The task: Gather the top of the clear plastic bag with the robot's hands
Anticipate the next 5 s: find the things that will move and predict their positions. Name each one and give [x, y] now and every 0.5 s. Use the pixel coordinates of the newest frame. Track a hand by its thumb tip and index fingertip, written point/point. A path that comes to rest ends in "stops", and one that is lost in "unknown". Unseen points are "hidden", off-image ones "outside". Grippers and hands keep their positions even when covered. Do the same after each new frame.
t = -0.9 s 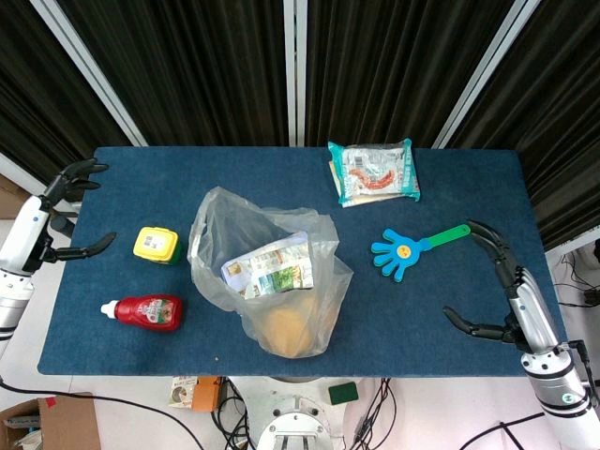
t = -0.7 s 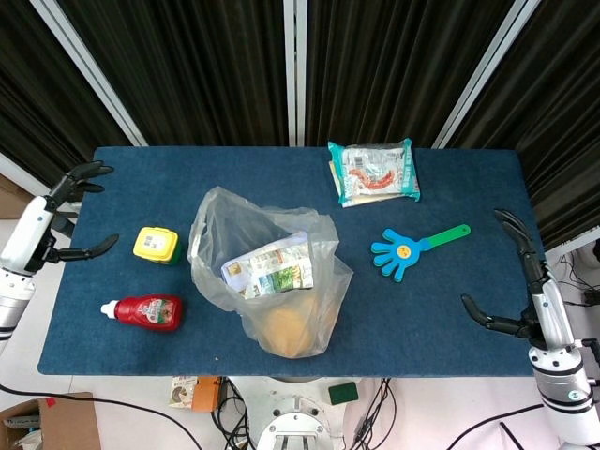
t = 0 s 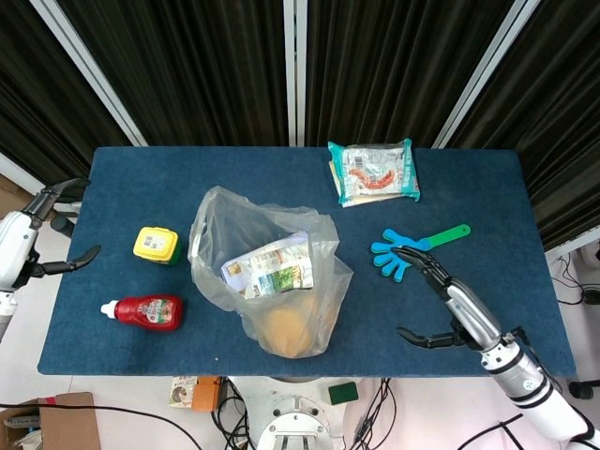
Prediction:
clear plastic bag with groceries: [269, 272] [269, 272] [268, 272] [266, 273] [267, 272] [266, 272] [262, 272] [259, 274] [258, 277] [262, 276] [269, 276]
left robot hand: [100, 247]/[91, 182] [85, 250]/[68, 185] [82, 250]/[66, 185] [79, 252]/[62, 187] [77, 252]/[61, 187] [75, 252]/[59, 188] [72, 254]/[54, 188] [117, 248]/[87, 173] [180, 240]/[166, 154] [216, 242]/[207, 155] [229, 227]/[218, 142]
right robot hand: [397, 329]/[391, 248] [349, 325]/[335, 242] [319, 324]/[298, 240] [292, 318]/[273, 233] [281, 309]/[257, 229] [275, 315]/[244, 241] [286, 315]/[251, 251] [295, 331]/[256, 268] [294, 334]/[255, 270] [295, 327]/[257, 264] [297, 326]/[260, 263]

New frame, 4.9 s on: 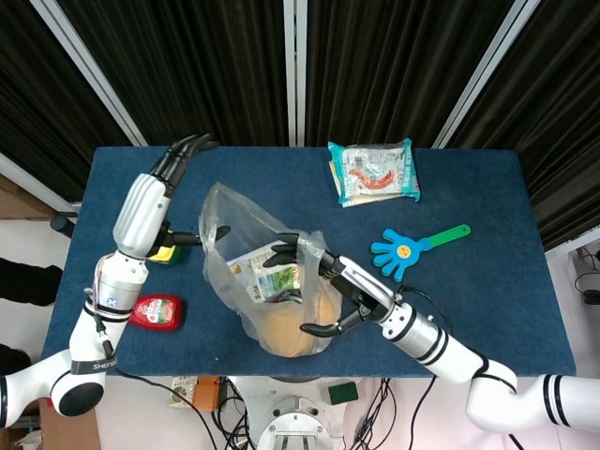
left robot hand: [230, 228]/[218, 143] [228, 224]/[215, 135] [228, 221]/[213, 129] [231, 221]/[220, 129] [242, 225]/[236, 132] [254, 225]/[255, 130] [258, 216]/[262, 115] [248, 221]/[265, 128] [244, 220]/[268, 130] [230, 223]/[257, 139] [223, 216]/[230, 151]
right robot hand: [300, 327]/[262, 264] [285, 321]/[251, 258] [269, 318]/[237, 254] [249, 320]/[220, 255] [231, 313]/[193, 251] [215, 313]/[178, 255] [205, 317]/[174, 260] [205, 318]/[171, 273] [195, 316]/[164, 282] [199, 308]/[174, 286] [213, 290]/[194, 271]

